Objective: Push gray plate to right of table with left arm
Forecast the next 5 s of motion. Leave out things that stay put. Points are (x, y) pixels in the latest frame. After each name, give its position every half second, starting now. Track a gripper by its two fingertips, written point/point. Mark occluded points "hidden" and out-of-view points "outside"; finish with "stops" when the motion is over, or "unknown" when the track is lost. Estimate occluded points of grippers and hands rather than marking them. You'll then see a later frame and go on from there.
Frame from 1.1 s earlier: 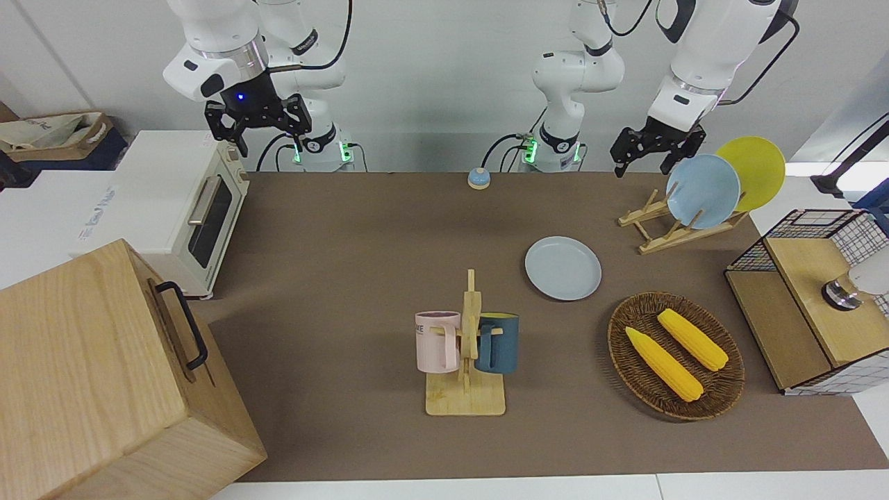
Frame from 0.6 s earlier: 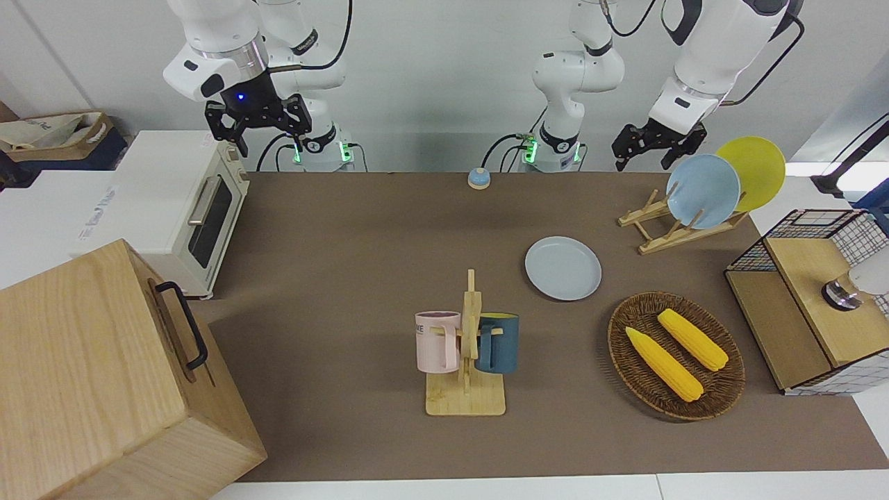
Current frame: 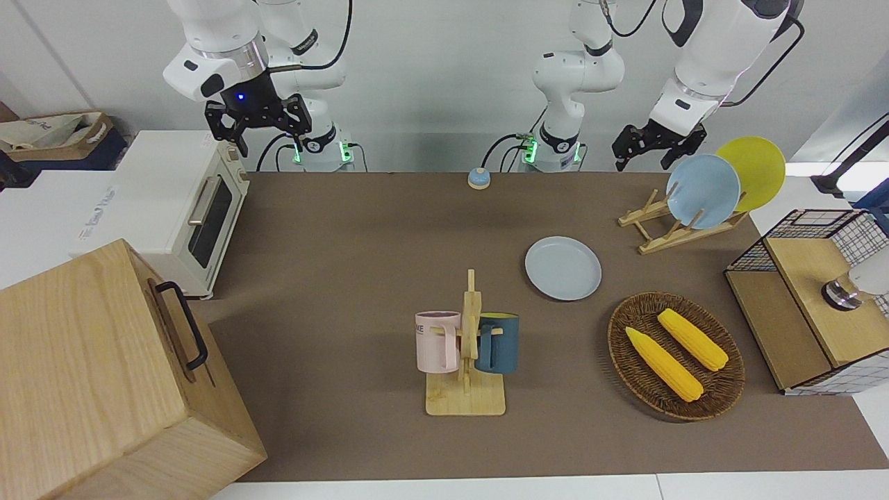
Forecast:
gray plate: (563, 268) (563, 268) (563, 268) (563, 268) (563, 268) (563, 268) (563, 268) (563, 268) (563, 266) (555, 260) (548, 258)
right gripper: (620, 171)/(664, 169) (617, 178)/(660, 175) (607, 197)/(647, 193) (599, 210)/(638, 205) (597, 212)/(636, 207) (575, 232)/(610, 227) (572, 239)/(605, 234) (570, 246)/(601, 240) (573, 249)/(588, 245) (577, 251)/(582, 248) (574, 251)/(578, 249)

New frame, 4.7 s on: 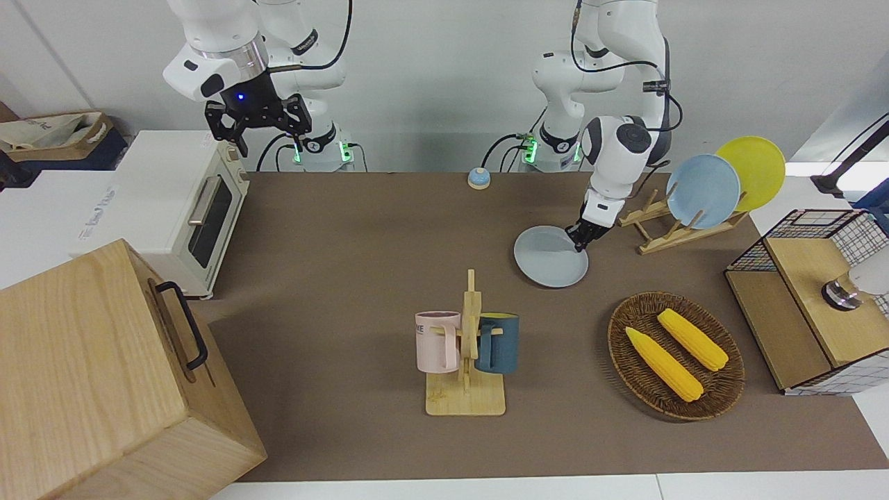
gray plate: (551, 257) (546, 258) (534, 258) (501, 257) (453, 256) (416, 256) (392, 254) (382, 255) (377, 255) stops
right gripper: (578, 251)/(582, 249) (571, 251)/(576, 249) (559, 250)/(563, 248) (526, 248)/(530, 245) (479, 244)/(483, 241) (442, 243)/(446, 240) (417, 242)/(421, 239) (406, 243)/(418, 237) (398, 246)/(422, 234) (399, 247)/(432, 231) (421, 243)/(458, 227)

